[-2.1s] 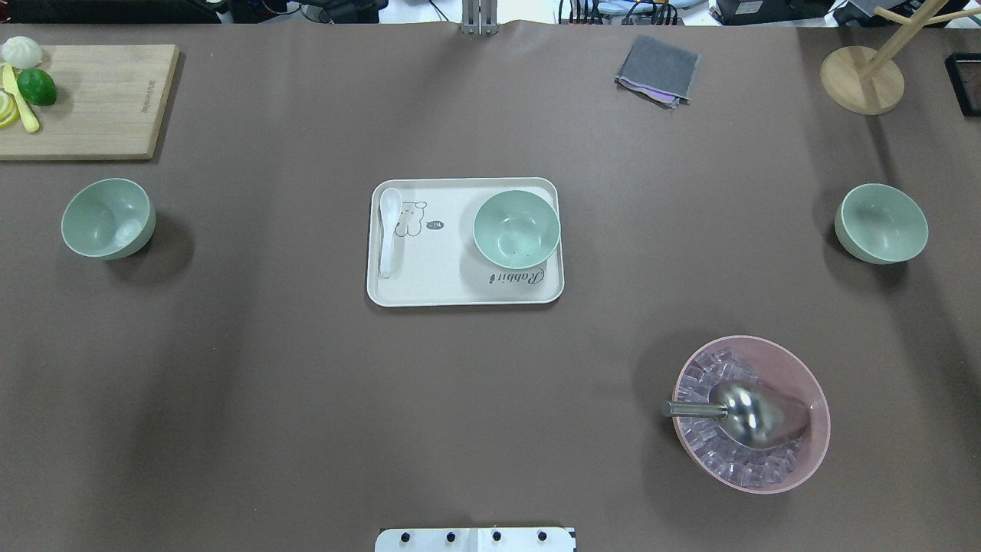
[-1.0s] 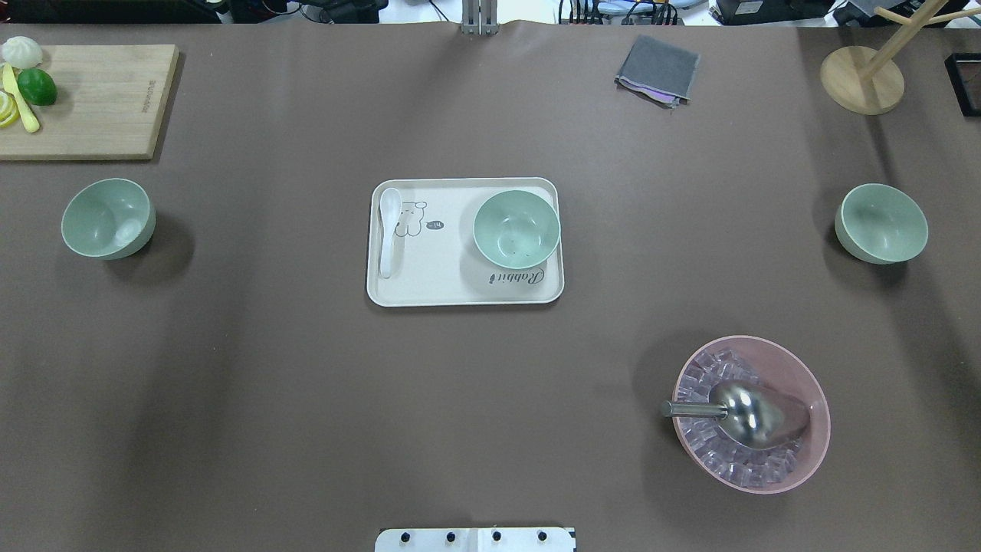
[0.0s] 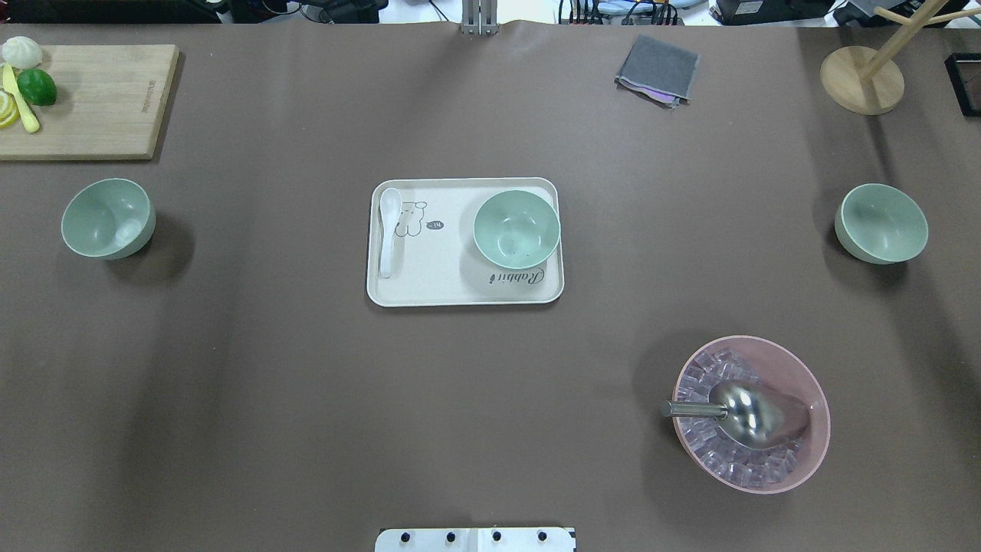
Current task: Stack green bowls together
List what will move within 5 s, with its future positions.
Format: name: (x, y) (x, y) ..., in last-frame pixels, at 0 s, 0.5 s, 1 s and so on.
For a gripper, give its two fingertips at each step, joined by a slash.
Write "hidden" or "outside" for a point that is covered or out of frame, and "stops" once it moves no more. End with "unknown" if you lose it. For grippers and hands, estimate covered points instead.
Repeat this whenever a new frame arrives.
green bowl: (109, 218) (109, 218) (109, 218) (109, 218) (109, 218) (123, 217) (146, 199) (170, 165) (189, 138) (195, 131) (201, 124)
robot's left gripper: outside outside outside outside/(30, 190) (46, 197)/(99, 198) (84, 207)/(100, 207) (101, 214)/(103, 213) (131, 173)/(133, 173) (148, 143)/(151, 142) (157, 134)/(159, 133) (157, 132)/(159, 131)
robot's right gripper: outside outside outside outside outside outside outside outside (926, 208)/(979, 203) (898, 220)/(947, 217) (903, 223)/(911, 222)

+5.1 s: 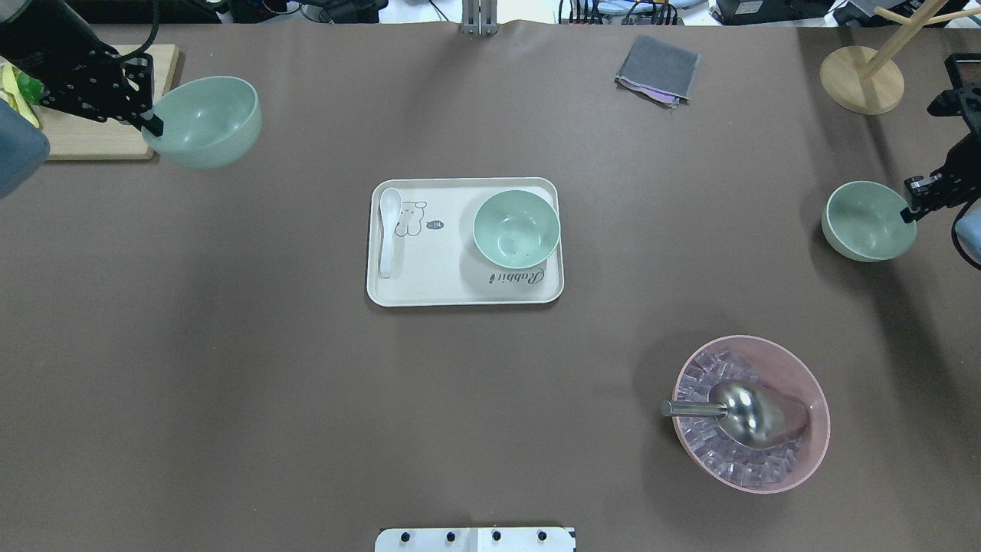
green bowl: (202, 123) (290, 152) (395, 180) (478, 178) (509, 209) (522, 224) stops
green bowl: (869, 221) (849, 185) (836, 153) (832, 144) (831, 141) (830, 139) (830, 137) (825, 136) (767, 130) (692, 149) (611, 177)
robot's left gripper: (157, 131)/(160, 131) (232, 155)/(235, 154) (360, 195)/(362, 194) (436, 194)/(439, 193) (467, 222)/(469, 221) (477, 237)/(480, 236) (480, 235)/(483, 235) (469, 224)/(482, 219) (387, 187)/(444, 169) (285, 155)/(348, 140) (264, 148)/(326, 133)
robot's right gripper: (902, 220)/(907, 220) (883, 186)/(886, 186) (871, 155)/(873, 156) (870, 149)/(872, 150) (869, 147)/(871, 147) (869, 145)/(871, 146) (870, 144)/(872, 144) (870, 143)/(872, 143) (827, 134)/(829, 134) (674, 165)/(676, 166) (592, 203)/(595, 203)

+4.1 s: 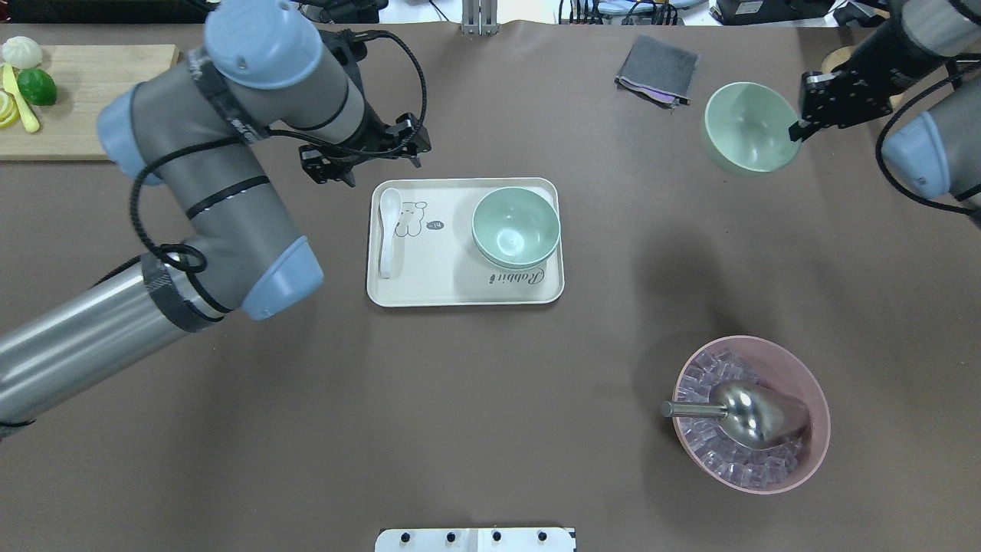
green bowl: (751, 129) (670, 157) (589, 184) (526, 207) (519, 215) stops
robot's left gripper: (355, 177)/(414, 160) (273, 153)/(336, 138) (263, 149)/(326, 133) (261, 150)/(324, 134) (261, 151)/(323, 135) (259, 151)/(322, 135) (255, 145)/(318, 128) (179, 135)/(244, 124) outside/(49, 122) outside outside
robot's right gripper: (787, 139)/(790, 139) (638, 176)/(641, 176) (584, 207)/(586, 207) (569, 210)/(572, 210) (561, 217)/(564, 217) (560, 220)/(563, 220) (544, 196)/(592, 201) (649, 125)/(706, 139) (862, 123)/(924, 113) outside outside

